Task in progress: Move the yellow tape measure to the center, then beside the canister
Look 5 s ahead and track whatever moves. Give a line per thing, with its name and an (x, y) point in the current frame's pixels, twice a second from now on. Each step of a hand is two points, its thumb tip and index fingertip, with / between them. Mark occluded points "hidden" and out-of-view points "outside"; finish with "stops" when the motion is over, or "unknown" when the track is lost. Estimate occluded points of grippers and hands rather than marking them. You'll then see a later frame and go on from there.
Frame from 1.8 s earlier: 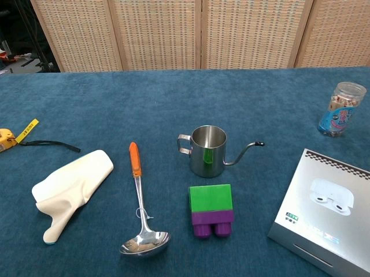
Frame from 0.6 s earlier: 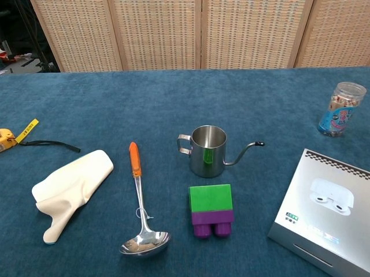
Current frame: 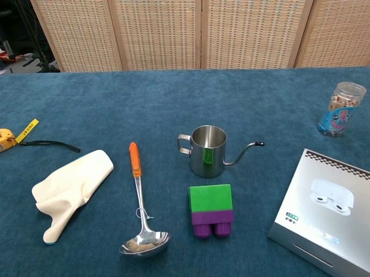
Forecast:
yellow tape measure: (4, 140) (4, 140) (4, 140) (4, 140) (4, 140) (3, 143) (1, 145) (1, 144) (1, 141) (2, 124) (20, 96)
left robot hand: outside outside (0, 144)/(2, 117) (0, 147)/(11, 119) (0, 149)/(14, 127) (0, 153)/(13, 136) (0, 154)/(9, 140) (0, 154)/(10, 140) (0, 152)/(11, 137) (0, 136)/(11, 120) (25, 109)/(36, 91)

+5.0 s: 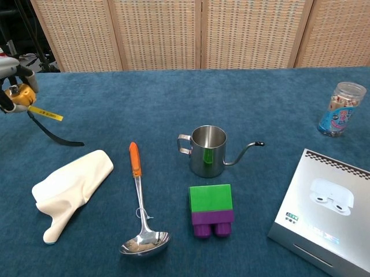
yellow tape measure: (20, 96) (68, 75) (118, 78) (163, 89) (187, 104) (207, 108) (211, 114) stops
left robot hand: (25, 109)/(36, 91) (74, 84)/(84, 69) (124, 87)/(132, 72) (169, 98)/(175, 84) (194, 113)/(199, 99) (208, 116)/(217, 92) (198, 103)/(209, 69) (157, 73)/(171, 35) (73, 66)/(80, 23) (11, 72)/(10, 26) outside

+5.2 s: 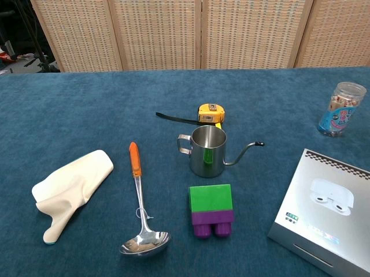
yellow tape measure: (211, 114) (211, 114) (211, 114) (211, 114) (211, 114) (211, 114) (211, 115) (214, 117) (220, 121) (223, 119) (226, 118)
right robot hand: outside (369, 92)/(348, 41) (290, 88)/(264, 34) (244, 106)/(220, 64) (224, 119)/(203, 83) (219, 122)/(201, 89) (220, 127)/(203, 97) (222, 131)/(206, 108) (222, 131)/(210, 112) (223, 131)/(214, 110) (224, 131)/(217, 107)

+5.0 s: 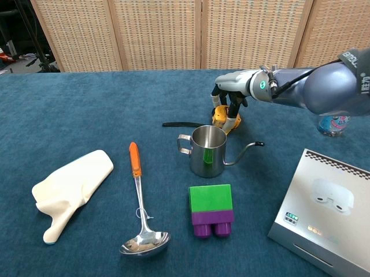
yellow tape measure: (226, 118) (232, 115) (246, 96) (278, 71) (309, 45) (348, 21) (368, 19) hidden hidden hidden hidden
right robot hand: (224, 131)/(217, 107) (230, 128)/(221, 104) (245, 110)/(236, 86) (276, 85)/(266, 60) (305, 60)/(298, 34) (346, 37)/(340, 11) outside outside outside outside outside

